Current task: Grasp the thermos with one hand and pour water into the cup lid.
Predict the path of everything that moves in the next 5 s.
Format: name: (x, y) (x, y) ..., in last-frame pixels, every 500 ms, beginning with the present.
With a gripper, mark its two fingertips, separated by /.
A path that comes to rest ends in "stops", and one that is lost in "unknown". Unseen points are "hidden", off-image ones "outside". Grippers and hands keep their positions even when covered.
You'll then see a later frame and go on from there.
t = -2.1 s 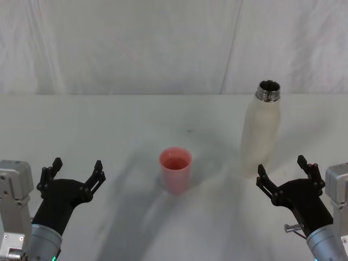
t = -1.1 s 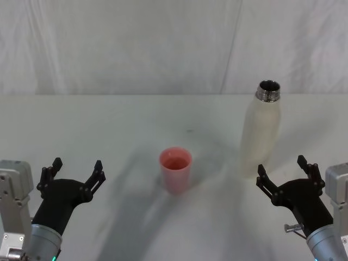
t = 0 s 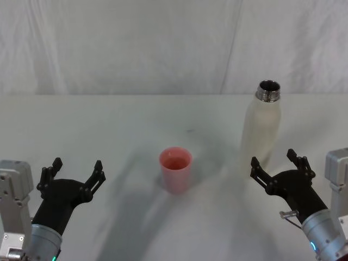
cream thermos bottle: (261, 132) (261, 132) (261, 132) (261, 132) (261, 131) (259, 131) (257, 130) (258, 130) (259, 129) (257, 122) (253, 109)
robot's right gripper: (254, 158)/(288, 152) (250, 149)/(283, 143) (250, 143)/(282, 138) (247, 139)/(278, 134) (244, 136)/(276, 131) (240, 135)/(271, 130) (237, 132)/(268, 126) (237, 133)/(268, 127) (238, 132)/(267, 127) (239, 127)/(269, 120) (236, 118)/(266, 103)

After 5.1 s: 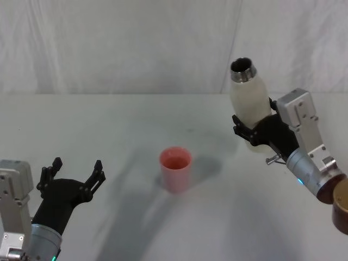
cream thermos bottle: (252, 107) (238, 104) (229, 113) (226, 125) (226, 130) (227, 133) (228, 135) (229, 134) (230, 131) (232, 129) (232, 126)
robot's right gripper: (234, 116)/(264, 100) (224, 118)/(249, 92) (220, 129)/(238, 100) (219, 137)/(232, 107) (220, 141)/(229, 111) (221, 143)/(231, 114) (223, 146)/(231, 117) (225, 144)/(231, 116) (226, 141)/(231, 112) (228, 139)/(232, 110) (228, 136)/(232, 108)

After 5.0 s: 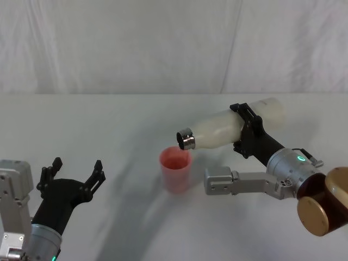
cream thermos bottle: (232, 126) (231, 124) (230, 123) (230, 123) (228, 122) (225, 115) (225, 102) (233, 95) (241, 92) (252, 98) (263, 104)
robot's right gripper: (228, 136)/(232, 108) (228, 135)/(231, 106) (227, 134)/(230, 106) (227, 134)/(230, 106) (227, 134)/(231, 105) (218, 130)/(231, 100) (210, 115)/(232, 86) (217, 108)/(246, 83) (222, 102)/(253, 80) (234, 103)/(266, 88) (242, 111)/(273, 98)

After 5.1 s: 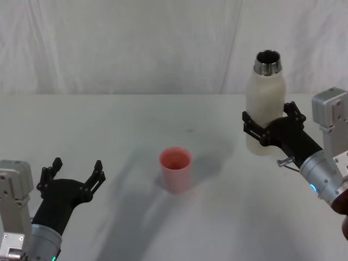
cream thermos bottle: (265, 105) (268, 112) (270, 119) (271, 123) (270, 125) (270, 127) stops
robot's right gripper: (244, 112)/(274, 99) (248, 120)/(279, 109) (251, 123)/(280, 115) (249, 129)/(278, 121) (249, 132)/(277, 125) (249, 132)/(278, 125) (249, 132)/(278, 125) (249, 132)/(279, 125) (248, 132)/(278, 125) (248, 132)/(278, 124) (250, 134)/(280, 126)

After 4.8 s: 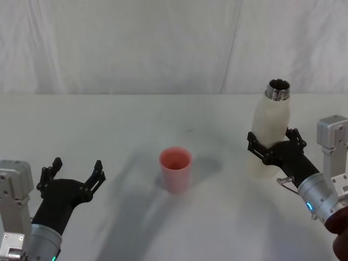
robot's right gripper: (249, 133)/(280, 126) (251, 136)/(281, 129) (253, 141)/(283, 133) (256, 143)/(287, 136) (258, 147)/(290, 138) (254, 149)/(287, 139) (253, 158)/(287, 148) (247, 166)/(280, 156) (246, 170)/(279, 161) (249, 172)/(282, 164) (249, 173)/(282, 164)

